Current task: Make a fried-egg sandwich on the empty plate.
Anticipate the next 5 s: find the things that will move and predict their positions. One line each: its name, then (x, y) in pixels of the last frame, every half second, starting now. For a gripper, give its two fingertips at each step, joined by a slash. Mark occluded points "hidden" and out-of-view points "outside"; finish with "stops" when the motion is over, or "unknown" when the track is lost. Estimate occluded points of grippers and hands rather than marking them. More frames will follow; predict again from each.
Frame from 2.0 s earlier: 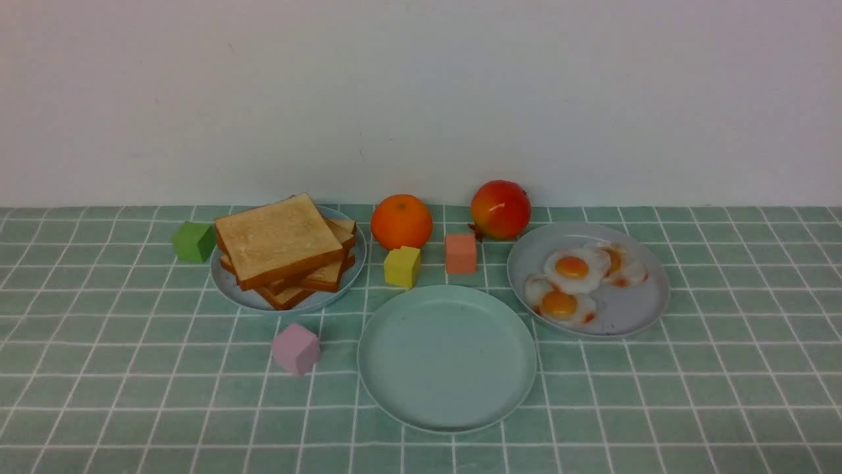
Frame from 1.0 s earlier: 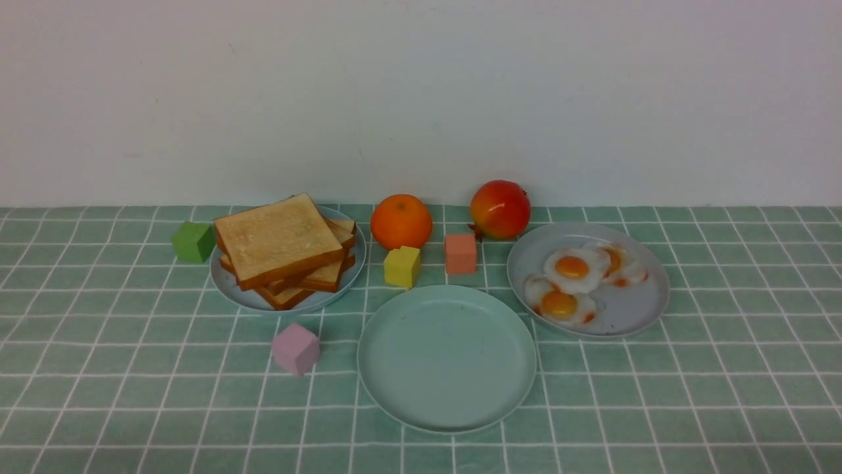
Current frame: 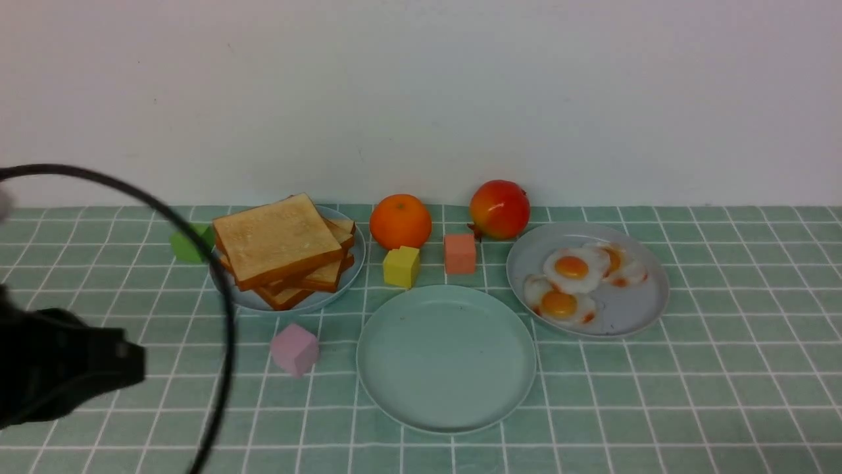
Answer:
toast slice: (279, 241) (279, 241) (279, 241) (278, 241) (277, 242) (272, 239) (293, 244) (437, 327) (449, 335) (453, 347) (451, 362)
left gripper: (142, 353)/(139, 377) (243, 308)/(234, 343) (292, 248)/(268, 284) (312, 228)/(288, 257) (301, 238)/(301, 269) (298, 246)/(307, 269) (326, 251)/(334, 268) (472, 331)/(482, 352) (479, 339)/(486, 358) (493, 320)/(473, 350) (513, 282)/(447, 332)

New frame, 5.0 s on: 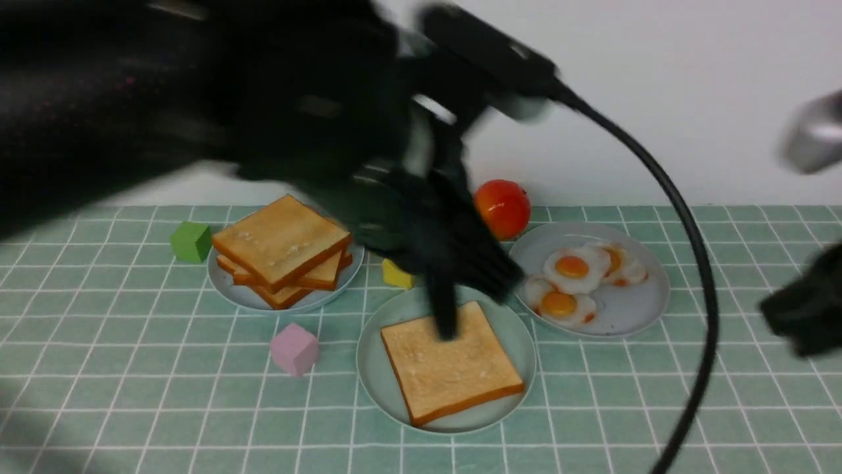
fried egg: (575, 269) (575, 269) (575, 269) (574, 268) (572, 267) (571, 266) (569, 263) (567, 256) (537, 220) (486, 292) (446, 350)
left gripper: (513, 282)/(447, 332) (345, 284)/(305, 416) outside outside outside outside outside outside outside outside outside
right gripper: (763, 308)/(795, 348) (635, 265)/(663, 298) (584, 276)/(617, 299) (570, 272)/(601, 296) (569, 268)/(597, 291) (568, 263)/(593, 287) (568, 259)/(589, 280) (571, 255)/(584, 268) (555, 215)/(563, 225) (500, 287)/(510, 300) (455, 345)/(468, 359)

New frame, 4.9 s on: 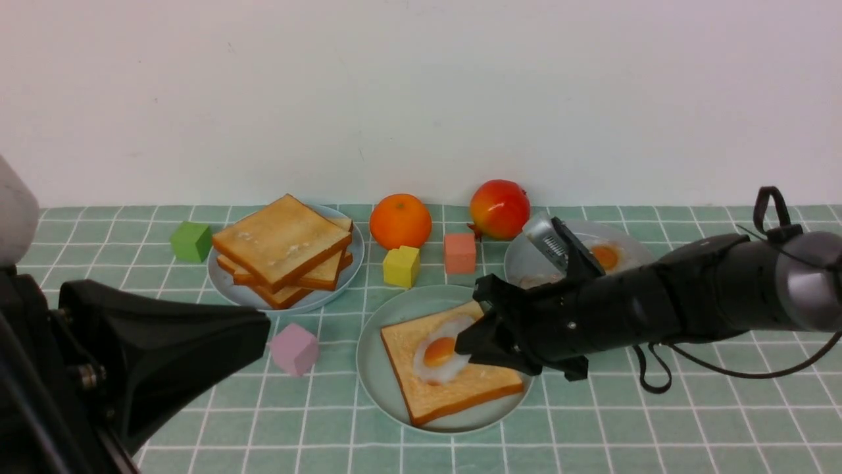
toast slice: (282, 241) (282, 241) (282, 241) (280, 243) (280, 239) (272, 237) (383, 301) (446, 327) (452, 335) (450, 343) (449, 342)
left gripper: outside outside (342, 237)/(313, 271) (321, 231)/(305, 261) (308, 242)/(309, 265) (297, 240)/(303, 258) (407, 305)/(415, 325) (458, 332)/(463, 353) (463, 341)/(468, 362) (463, 349)/(468, 371) outside

